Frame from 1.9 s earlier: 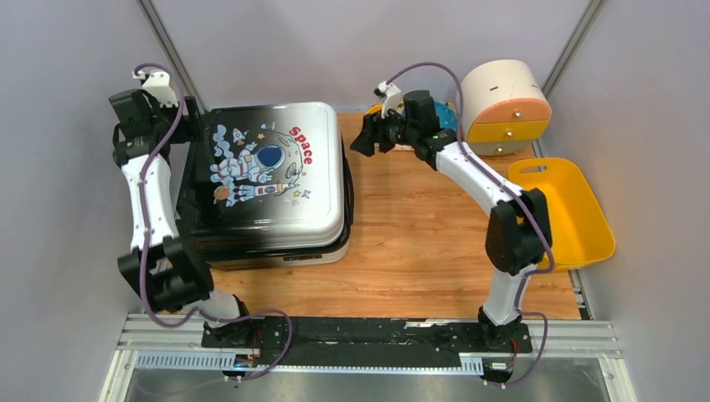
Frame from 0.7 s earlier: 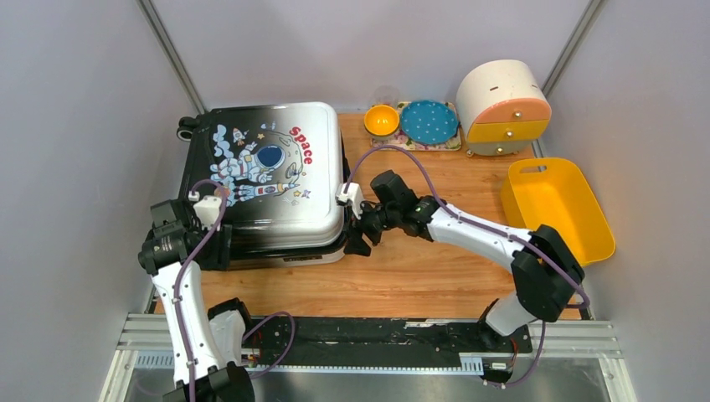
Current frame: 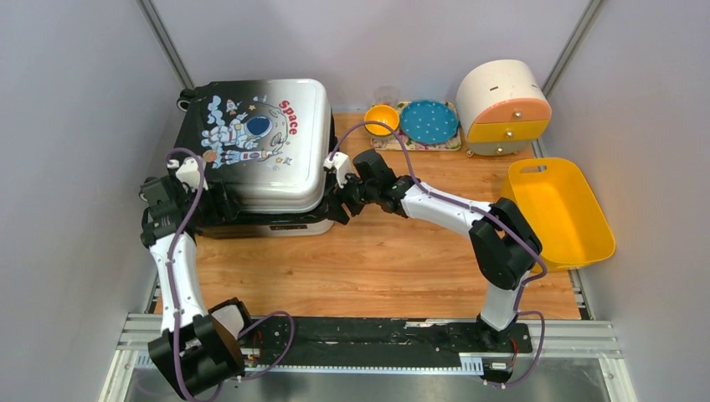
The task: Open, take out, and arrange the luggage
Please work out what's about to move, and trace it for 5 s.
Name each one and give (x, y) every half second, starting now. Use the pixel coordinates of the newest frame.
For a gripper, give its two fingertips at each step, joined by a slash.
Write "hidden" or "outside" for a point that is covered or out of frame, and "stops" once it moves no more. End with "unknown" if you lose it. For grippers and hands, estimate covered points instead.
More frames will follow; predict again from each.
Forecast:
space-print hard-shell suitcase: (253, 158) (253, 158) (253, 158) (253, 158) (253, 158) (253, 158) (252, 154) (251, 150) (250, 147) (248, 138) (246, 130)
teal garment: hidden hidden hidden hidden hidden (255, 212) (254, 205) (250, 196) (248, 192) stops
robot's left gripper: (218, 209)/(240, 205) (248, 224)/(262, 215) (239, 241)/(250, 222) (229, 248)/(236, 222) (233, 245)/(236, 220) (237, 240)/(239, 217) (232, 225)/(235, 202) (227, 211)/(232, 188) (214, 172)/(221, 151) (203, 124)/(212, 107) (191, 82)/(202, 67)
robot's right gripper: (328, 216)/(339, 201) (329, 205)/(341, 188) (340, 207)/(353, 191) (344, 207)/(356, 191) (345, 208)/(358, 192) (344, 209)/(357, 194) (337, 205)/(349, 191) (323, 194)/(335, 174) (318, 184)/(329, 161) (311, 192)/(319, 170) (283, 220)/(287, 195)

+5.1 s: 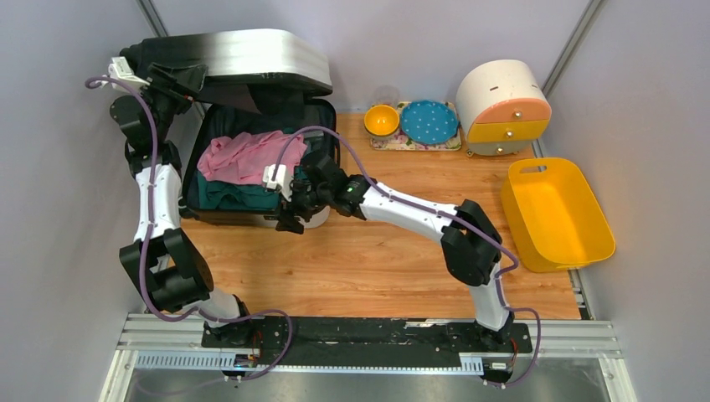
pink garment: (252, 159) (252, 159) (252, 159) (252, 159) (252, 159) (254, 176) stops
teal garment: (247, 188) (247, 188) (247, 188) (247, 188) (247, 190) (248, 210) stops
robot's left gripper: (192, 79)/(204, 65) (189, 76)/(202, 63) (186, 75)/(200, 63) (188, 79)/(201, 67) (188, 87)/(202, 74) (172, 62)/(189, 49) (174, 31)/(196, 22) (172, 17)/(196, 8) (176, 27)/(199, 19) (173, 39)/(196, 30) (178, 46)/(201, 37)
robot's right gripper: (278, 227)/(282, 203) (279, 226)/(280, 220) (283, 231)/(283, 222) (272, 225)/(274, 203) (280, 222)/(280, 219) (290, 244)/(289, 239) (291, 257)/(287, 236) (294, 217)/(298, 197) (304, 213)/(309, 193) (305, 182)/(313, 164) (301, 67)/(312, 56)

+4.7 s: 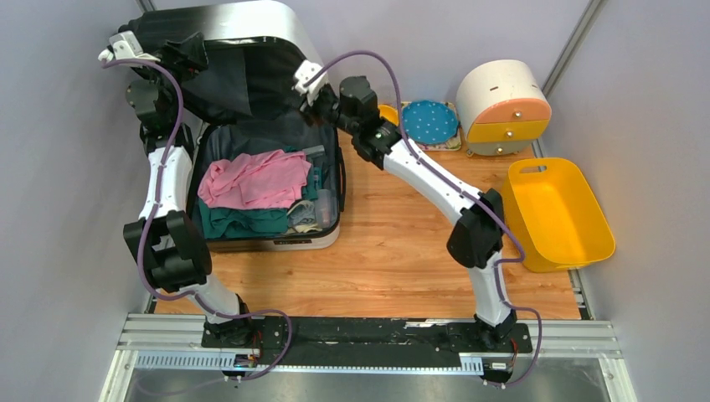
yellow plastic basket: (558, 214) (558, 214) (558, 214) (558, 214) (558, 214) (558, 214) (558, 214) (503, 212) (452, 214) stops
robot's left gripper: (175, 42)/(198, 32) (188, 58)/(211, 51) (212, 118)/(235, 114) (235, 167)/(259, 170) (245, 177)/(267, 180) (248, 181)/(268, 181) (247, 181)/(267, 181) (245, 177)/(265, 177) (250, 183)/(263, 193) (270, 186)/(276, 209) (285, 188)/(290, 208)
robot's right gripper: (293, 104)/(302, 90) (306, 51)/(320, 40) (326, 44)/(345, 34) (339, 91)/(362, 72) (456, 149)/(482, 136) (516, 202)/(543, 195) (518, 210)/(528, 208) (478, 212)/(478, 212) (428, 245)/(429, 241) (411, 238)/(420, 219) (401, 222)/(415, 206)

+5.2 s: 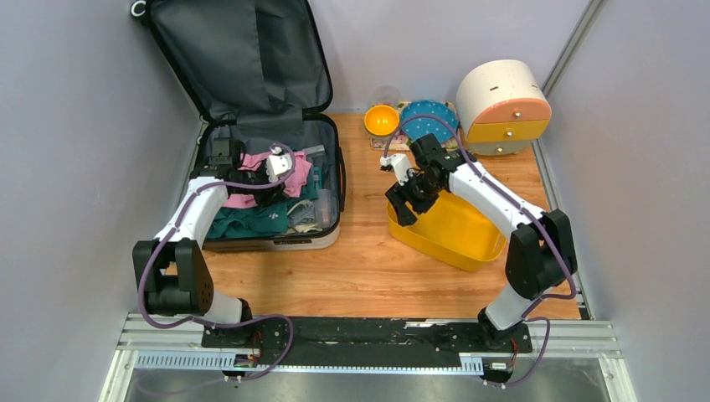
yellow plastic basket: (448, 218) (448, 218) (439, 222) (434, 223) (433, 223) (426, 218) (417, 212) stops
robot's left gripper: (286, 189)/(289, 198) (287, 187)/(289, 189) (284, 183)/(291, 192) (284, 182)/(291, 191) (284, 181)/(291, 190) (282, 180)/(291, 189) (288, 185)/(288, 185) (291, 171)/(291, 171) (295, 186)/(295, 186) stops
robot's right gripper: (400, 225)/(413, 211) (392, 219)/(392, 219) (380, 223)/(380, 223) (381, 224)/(391, 208) (391, 247)/(400, 231) (386, 236)/(386, 236) (370, 238)/(375, 216) (335, 175)/(353, 172) (325, 185)/(339, 172) (298, 199)/(299, 168) (285, 196)/(286, 178)

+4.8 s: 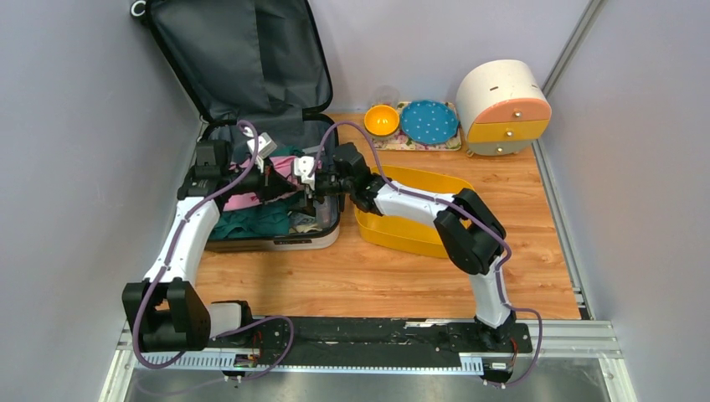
pink garment: (271, 181) (266, 178) (270, 173) (275, 167) (315, 163) (386, 158) (423, 144) (438, 157) (423, 194) (417, 206) (415, 218)
teal garment: (256, 212) (256, 208) (256, 207) (256, 206) (257, 203) (257, 200) (257, 199) stops
robot's left gripper: (296, 187)/(296, 187) (265, 166)/(277, 177) (245, 190)/(257, 201) (250, 185)/(255, 190) (279, 156)/(279, 156) (356, 146)/(356, 146) (390, 104)/(390, 104) (405, 129)/(405, 129) (378, 198)/(378, 198) (375, 217)/(375, 217) (378, 205)/(378, 205)
robot's right gripper: (287, 207)/(287, 178) (287, 179)/(288, 177) (291, 158)/(292, 156) (294, 157)/(295, 155) (334, 125)/(335, 123) (422, 139)/(423, 138) (461, 117)/(462, 115) (479, 129)/(480, 128) (449, 200)/(450, 198) (447, 218)/(447, 216) (448, 211)/(448, 210)

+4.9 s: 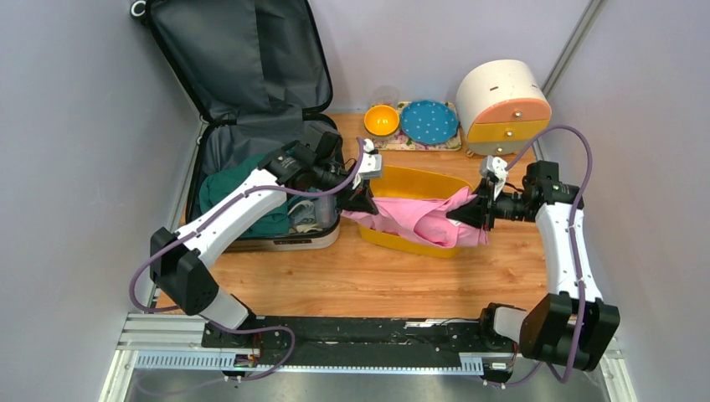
pink garment: (417, 219) (404, 209) (401, 204) stops
teal garment: (253, 195) (256, 195) (262, 195) stops
robot's left gripper: (377, 210)/(377, 210) (382, 191)/(382, 191) (371, 147)/(382, 163) (302, 144)/(319, 153) (270, 181)/(289, 187) (267, 188)/(288, 188) (269, 198)/(288, 199) (281, 200)/(282, 200) (295, 187)/(295, 187) (302, 195)/(302, 195) (305, 196)/(305, 196)
robot's right gripper: (448, 214)/(448, 212) (446, 204)/(451, 195) (448, 180)/(465, 168) (406, 211)/(415, 196) (427, 231)/(436, 215) (403, 185)/(418, 169) (317, 162)/(341, 156) (300, 181)/(325, 177) (294, 171)/(315, 175) (292, 168)/(315, 172) (287, 180)/(308, 183)

